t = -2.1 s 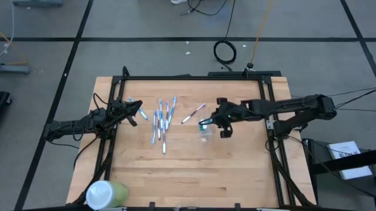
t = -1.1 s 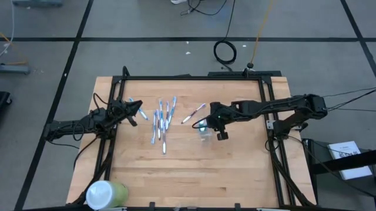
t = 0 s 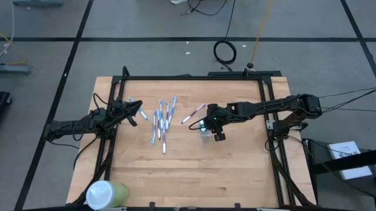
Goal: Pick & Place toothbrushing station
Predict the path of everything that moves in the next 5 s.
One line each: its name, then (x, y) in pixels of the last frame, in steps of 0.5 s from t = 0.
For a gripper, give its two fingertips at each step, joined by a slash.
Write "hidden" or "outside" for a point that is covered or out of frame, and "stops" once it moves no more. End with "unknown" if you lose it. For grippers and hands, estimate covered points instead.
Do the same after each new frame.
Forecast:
purple and white toothbrush: (193, 114) (193, 114) (193, 114) (193, 114) (193, 114) (193, 114) (193, 114) (193, 114) (193, 114) (193, 105) (194, 101)
robot's left gripper: (142, 101)/(142, 102) (142, 101)/(142, 102) (142, 101)/(142, 102) (141, 101)/(142, 102) (141, 100)/(142, 101) (153, 101)/(155, 105) (185, 112)/(190, 119) (186, 116)/(190, 122) (184, 121)/(186, 123) (177, 110)/(177, 110) (189, 109)/(189, 110)
robot's right gripper: (207, 129)/(206, 123) (209, 124)/(208, 118) (226, 122)/(226, 117) (229, 122)/(229, 117) (230, 122)/(230, 117) (230, 122)/(230, 117) (230, 121)/(230, 116) stops

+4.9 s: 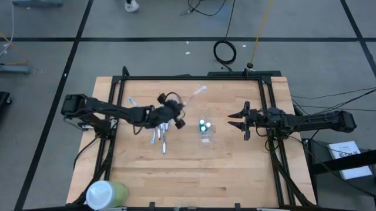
purple and white toothbrush: (192, 98) (200, 111) (203, 113) (202, 113) (201, 113) (200, 110) (207, 107) (206, 112) (206, 116) (209, 117) (210, 116)
robot's left gripper: (184, 104)/(184, 105) (195, 116)/(195, 117) (197, 117)/(197, 117) (196, 117)/(197, 117) (196, 116)/(197, 118) (189, 111)/(193, 117) (185, 109)/(190, 116) (185, 108)/(190, 115) (185, 109)/(190, 115) (185, 109)/(190, 115) (181, 106)/(185, 112)
robot's right gripper: (228, 121)/(228, 116) (222, 114)/(223, 108) (207, 110)/(209, 102) (205, 109)/(206, 104) (206, 106)/(206, 106) (200, 103)/(200, 103) (207, 101)/(207, 101) (204, 107)/(204, 106) (203, 109)/(203, 108) (203, 109)/(204, 105) (209, 101)/(211, 94)

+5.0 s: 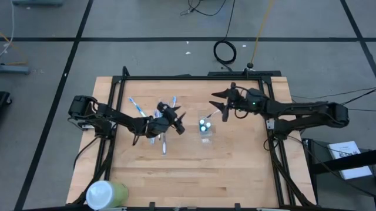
purple and white toothbrush: (164, 138) (164, 138) (164, 138) (164, 138) (164, 138) (154, 137) stops
blue and white toothbrush: (154, 128) (154, 128) (154, 128) (154, 128) (154, 128) (142, 127) stops
dark-striped white toothbrush: (159, 125) (159, 125) (159, 125) (159, 125) (159, 125) (147, 123) stops
robot's left gripper: (181, 106)/(185, 112) (168, 105)/(173, 107) (164, 106)/(170, 108) (165, 109)/(171, 111) (164, 109)/(170, 111) (168, 111)/(168, 111) (172, 106)/(173, 106) (171, 112)/(172, 112) (170, 112)/(173, 114) (163, 108)/(169, 111) (169, 111)/(175, 115)
robot's right gripper: (209, 101)/(211, 94) (213, 102)/(214, 96) (211, 104)/(213, 98) (215, 107)/(217, 100) (222, 116)/(222, 109) stops

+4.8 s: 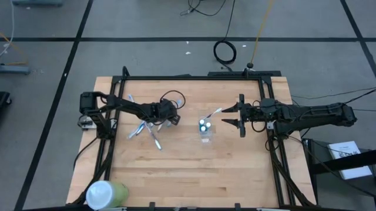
lilac and white toothbrush: (167, 117) (167, 118) (166, 118) (166, 118) (166, 118) (171, 115) (179, 111) (187, 107) (190, 113) (192, 115) (195, 116)
robot's left gripper: (168, 111)/(174, 113) (165, 109)/(171, 112) (173, 112)/(177, 115) (173, 111)/(177, 115) (168, 117)/(172, 121) (166, 117)/(169, 119) (169, 111)/(170, 111) (190, 105)/(190, 105) (195, 112)/(195, 112) (200, 116)/(200, 116) (200, 115)/(200, 115)
robot's right gripper: (222, 119)/(222, 112) (222, 119)/(222, 112) (221, 119)/(221, 112) (221, 119)/(221, 112) (221, 119)/(221, 112) (221, 119)/(221, 112) (221, 119)/(221, 111) (213, 120)/(214, 113) (204, 118)/(204, 109) (201, 116)/(201, 107) (201, 116)/(201, 111)

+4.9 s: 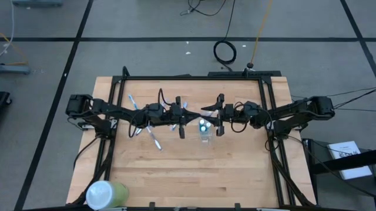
lilac and white toothbrush: (194, 116) (195, 116) (200, 113) (207, 109) (206, 113) (205, 115) (206, 114) (210, 112) stops
robot's left gripper: (200, 114)/(200, 114) (200, 115)/(200, 115) (197, 111)/(199, 117) (181, 104)/(185, 113) (183, 104)/(188, 112) (184, 104)/(189, 111) (184, 104)/(189, 112) (184, 104)/(189, 112) (168, 102)/(174, 109) (148, 124)/(156, 126) (143, 130)/(151, 130)
robot's right gripper: (201, 115)/(201, 109) (201, 114)/(201, 113) (201, 114)/(201, 113) (209, 102)/(209, 102) (204, 107)/(205, 106) (203, 109)/(203, 109) (202, 110)/(204, 106) (210, 99)/(213, 93) (220, 102)/(223, 97) (223, 107)/(226, 101) (223, 107)/(225, 101)

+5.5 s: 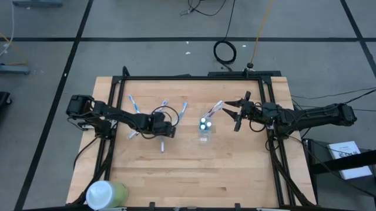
purple and white toothbrush: (162, 137) (164, 138) (164, 138) (162, 137) (163, 130) (175, 122) (189, 122) (191, 123) (191, 123) (194, 121) (204, 115)
robot's left gripper: (161, 129)/(168, 130) (160, 128)/(167, 130) (160, 128)/(167, 131) (161, 129)/(164, 130) (163, 125)/(163, 125) (188, 114)/(188, 114) (199, 118)/(199, 119) (201, 120)/(201, 120) (201, 120)/(201, 120) (199, 116)/(200, 121) (190, 109)/(192, 118)
robot's right gripper: (223, 108)/(225, 102) (223, 108)/(225, 102) (223, 108)/(225, 102) (223, 108)/(225, 102) (223, 108)/(225, 102) (216, 110)/(218, 105) (204, 121)/(204, 114) (195, 125)/(195, 117) (195, 122)/(195, 120) (195, 121)/(195, 120) (207, 109)/(207, 108)

